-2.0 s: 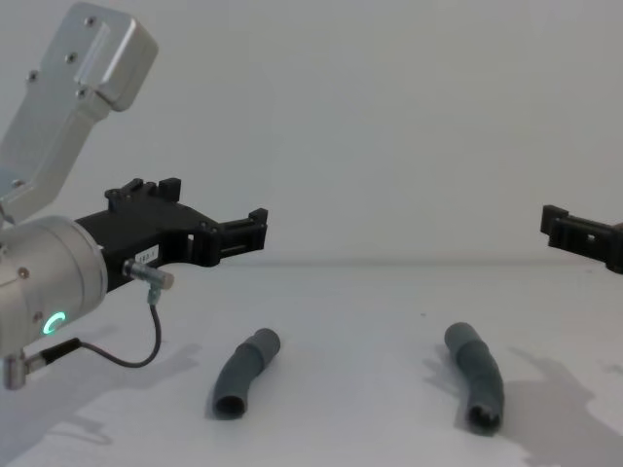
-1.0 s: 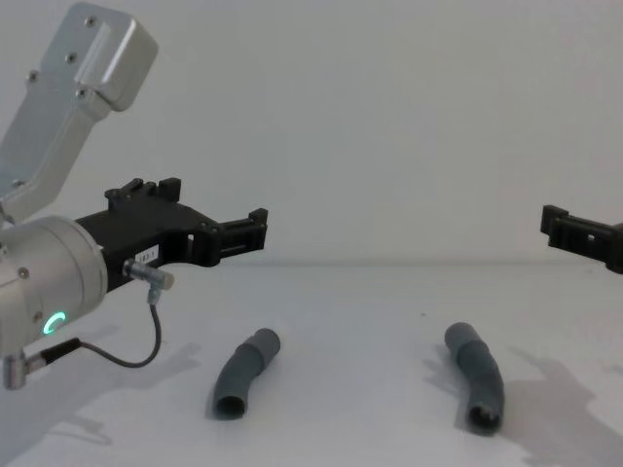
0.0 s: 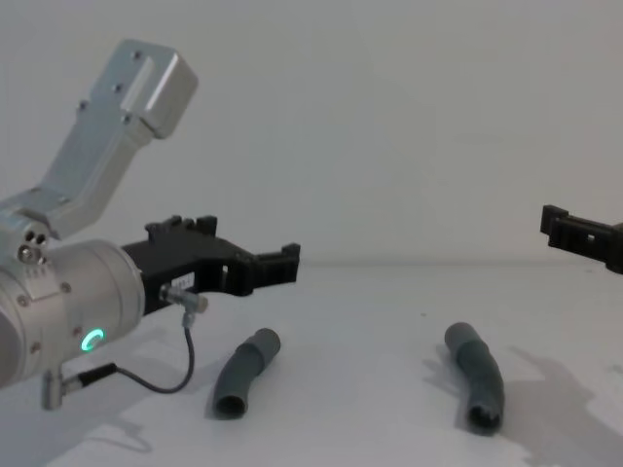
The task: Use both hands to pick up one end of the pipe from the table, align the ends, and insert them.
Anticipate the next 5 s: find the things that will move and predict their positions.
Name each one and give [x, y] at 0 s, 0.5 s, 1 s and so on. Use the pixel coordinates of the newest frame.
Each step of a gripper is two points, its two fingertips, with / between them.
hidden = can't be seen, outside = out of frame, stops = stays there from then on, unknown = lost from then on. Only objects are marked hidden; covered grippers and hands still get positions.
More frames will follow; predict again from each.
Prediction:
gray hose with white connector: [246, 364] [246, 364] [246, 364] [246, 364] [246, 364] [246, 364] [246, 364] [246, 364] [268, 370] [268, 373] [289, 336]
robot's left gripper: [216, 225]/[293, 254] [229, 288]/[306, 312] [222, 296]/[303, 321] [221, 264]/[305, 284] [202, 309]/[288, 318] [203, 327]/[287, 335] [224, 334]/[305, 349] [233, 341]/[304, 360] [259, 354]/[292, 367] [268, 360]/[294, 372] [289, 324]/[313, 338]

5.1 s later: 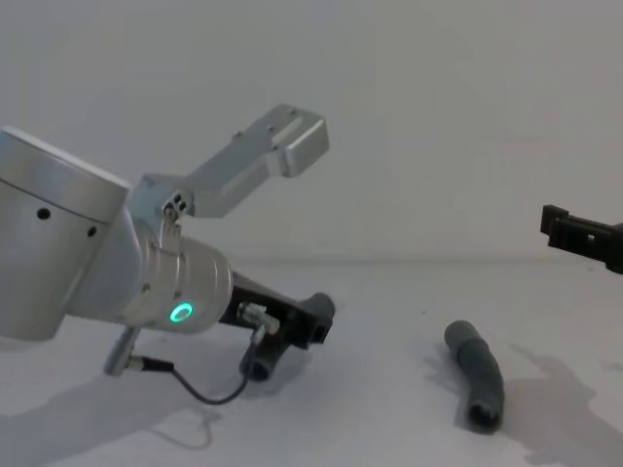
gray hose with white connector: [293, 329] [313, 297] [318, 283] [295, 287] [257, 297] [220, 306] [182, 304] [149, 302] [141, 302] stops
robot's left gripper: [298, 312]/[321, 326] [325, 278]/[346, 294] [340, 267]/[356, 285] [335, 275]/[344, 294] [311, 289]/[308, 308] [265, 304]/[247, 321] [215, 307]/[184, 321] [195, 307]/[159, 319] [188, 306]/[151, 317] stops
robot's right gripper: [546, 214]/outside [546, 214]/outside [546, 214]/outside [546, 214]/outside [546, 214]/outside [544, 216]/outside [493, 254]/[578, 237] [428, 288]/[510, 269] [416, 314]/[496, 291] [433, 351]/[512, 326] [448, 359]/[510, 341]

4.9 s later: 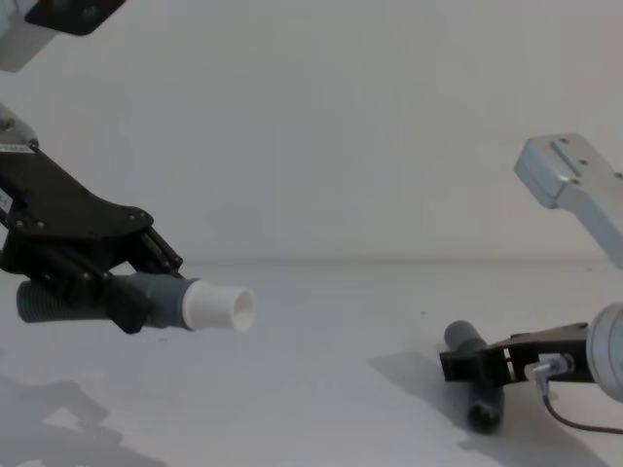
gray corrugated hose: [479, 375] [486, 374] [483, 382] [480, 391] [486, 389] stops
robot's right gripper: [444, 361]/[513, 340] [456, 348]/[490, 339] [455, 355]/[469, 351] [456, 352]/[460, 350] [463, 293]/[466, 292] [476, 243]/[499, 227] [468, 268]/[521, 233] [454, 293]/[528, 265] [442, 324]/[514, 297] [446, 368]/[511, 331] [435, 387]/[500, 351]

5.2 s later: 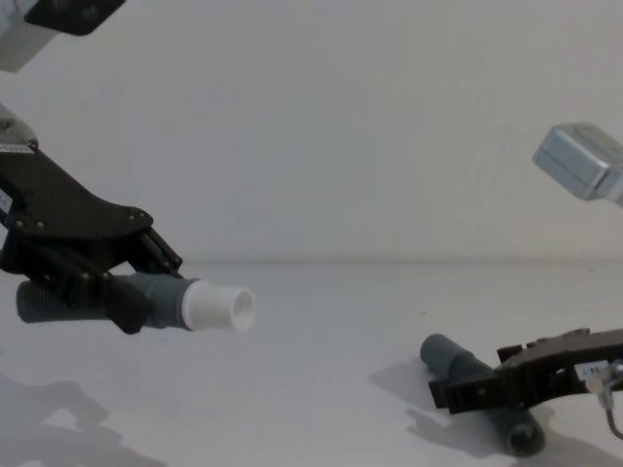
gray hose with white connector: [138, 302] [138, 302] [138, 302] [138, 302] [138, 302] [148, 300] [160, 297] [209, 293] [266, 291] [299, 289] [316, 288]
gray corrugated hose: [486, 389] [486, 389] [486, 388] [489, 372] [494, 344] [499, 304] [504, 262] [548, 265] [602, 286] [621, 298] [621, 303]
robot's left gripper: [185, 306]/[148, 317] [185, 306]/[148, 317] [185, 306]/[147, 317] [185, 306]/[147, 317] [185, 306]/[148, 317] [185, 306]/[148, 317] [200, 303]/[166, 314] [249, 286]/[229, 295] [306, 284]/[290, 291] [356, 302]/[341, 309] [376, 301]/[361, 308]
robot's right gripper: [434, 391]/[499, 355] [439, 400]/[502, 367] [452, 393]/[489, 374] [471, 384]/[486, 376] [471, 350]/[485, 341] [465, 298]/[477, 286] [480, 265]/[486, 248] [538, 260]/[536, 239] outside/[621, 268] outside outside

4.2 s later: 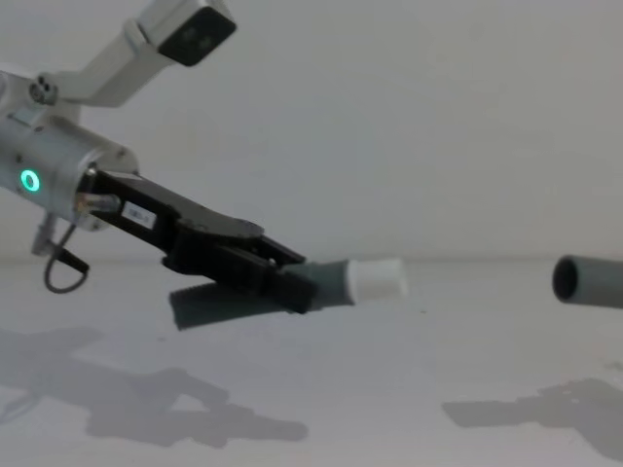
gray hose with white connector: [289, 290] [306, 289] [323, 288] [338, 287] [342, 289] [347, 290] [351, 291] [355, 290] [360, 292] [366, 296] [370, 299]
gray corrugated hose: [621, 295] [621, 300] [621, 305] [621, 309] [611, 305] [598, 300] [585, 294] [577, 293] stops
robot's left gripper: [330, 292]/[314, 299] [367, 305]/[351, 311] [376, 296]/[362, 303] [375, 287]/[364, 295] [379, 290]/[369, 298] [383, 290]/[374, 299] [387, 292]/[379, 300] [390, 291]/[384, 300] [394, 291]/[388, 300] [400, 296]/[394, 305] [404, 299]/[399, 308]
robot's right gripper: outside outside outside outside/[620, 295] [605, 315]/[597, 290] [588, 313]/[580, 287] [574, 305]/[566, 280] [566, 305]/[559, 281] stops

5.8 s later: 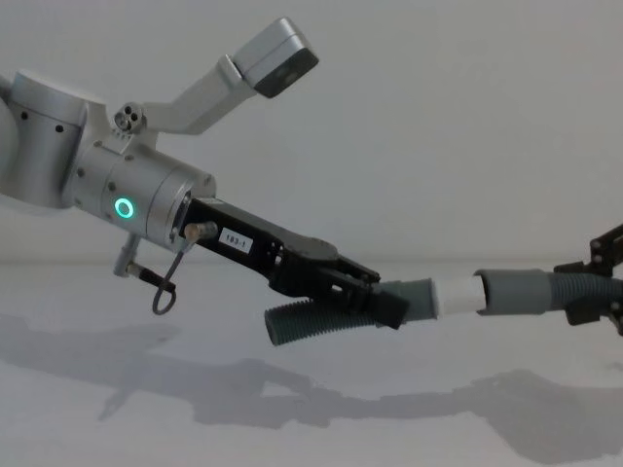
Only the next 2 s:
gray hose with white connector: [377, 305] [379, 306] [385, 307] [392, 308] [398, 308]
robot's left gripper: [408, 306]/[404, 315] [408, 306]/[405, 316] [413, 307]/[411, 316] [421, 310]/[420, 319] [426, 309]/[426, 318]

